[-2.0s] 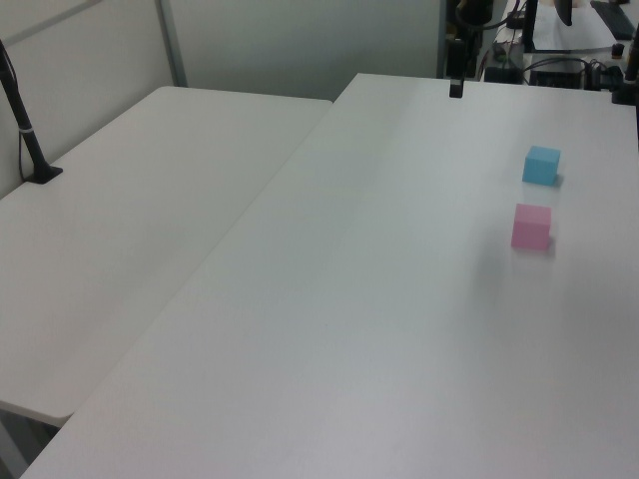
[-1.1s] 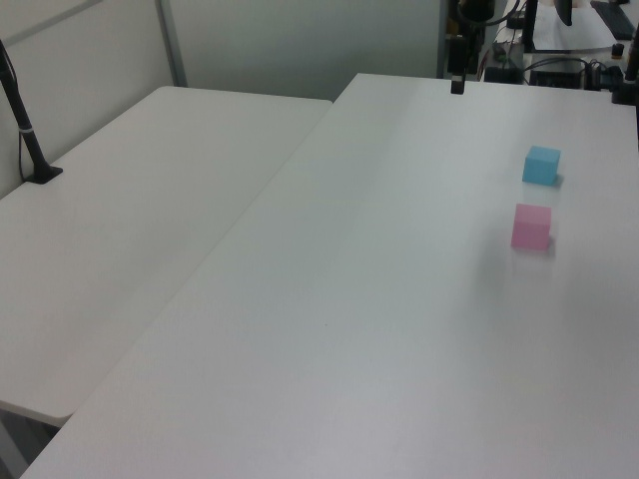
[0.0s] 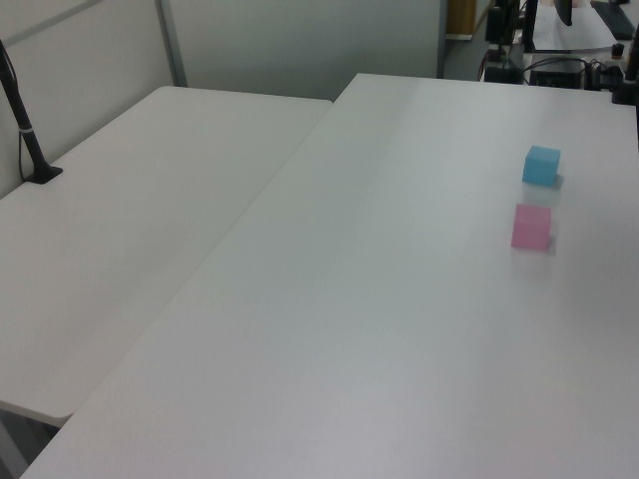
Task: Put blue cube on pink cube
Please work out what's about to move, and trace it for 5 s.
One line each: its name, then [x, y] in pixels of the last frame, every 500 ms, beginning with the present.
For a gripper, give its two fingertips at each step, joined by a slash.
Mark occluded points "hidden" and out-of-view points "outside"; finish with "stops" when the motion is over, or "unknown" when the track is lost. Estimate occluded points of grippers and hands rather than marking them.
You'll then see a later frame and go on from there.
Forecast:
blue cube: [541, 166] [541, 166] [541, 166] [541, 166] [541, 166] [541, 166] [541, 166] [541, 166] [542, 164] [543, 156] [545, 94]
gripper: [505, 47]/[493, 63] [534, 32]/[523, 47] [543, 32]/[532, 47] [581, 60]/[575, 76] [575, 102]/[568, 120] [561, 131]/[551, 148] [550, 144]/[539, 162] [547, 152]/[538, 172] [547, 163]/[541, 175] [548, 154]/[542, 167] [555, 97]/[549, 109]

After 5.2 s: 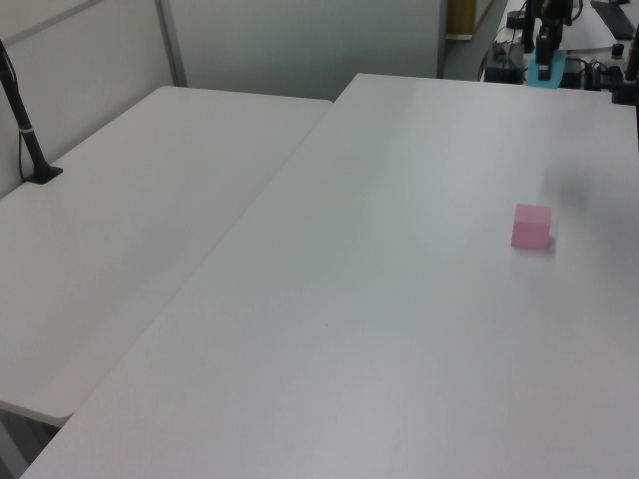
blue cube: [546, 69] [518, 73] [511, 90] [505, 107] [550, 131] [547, 173] [540, 193] [537, 198] stops
gripper: [551, 69]/[545, 81] [522, 73]/[516, 85] [491, 99]/[487, 112] [507, 107]/[504, 121] [552, 130]/[553, 144] [546, 175]/[548, 191] [540, 191]/[542, 207] [537, 196]/[539, 212] [537, 189]/[540, 213] [541, 181]/[542, 205] [544, 135]/[545, 158]

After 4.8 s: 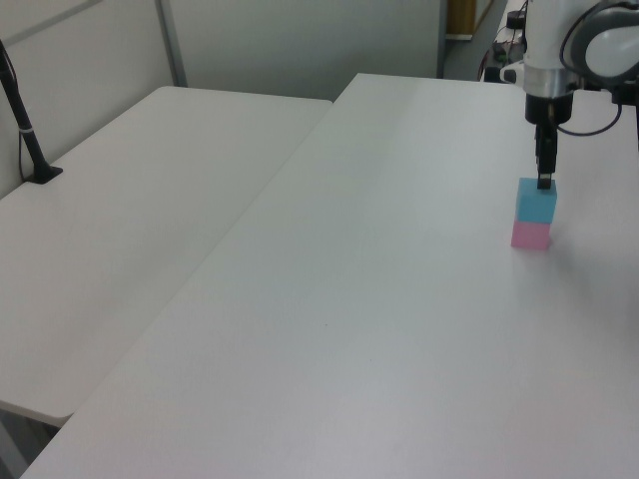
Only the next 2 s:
gripper: [543, 165]/[544, 189] [541, 95]/[541, 116] [523, 47]/[521, 67] [493, 43]/[484, 62] [483, 52]/[474, 72]

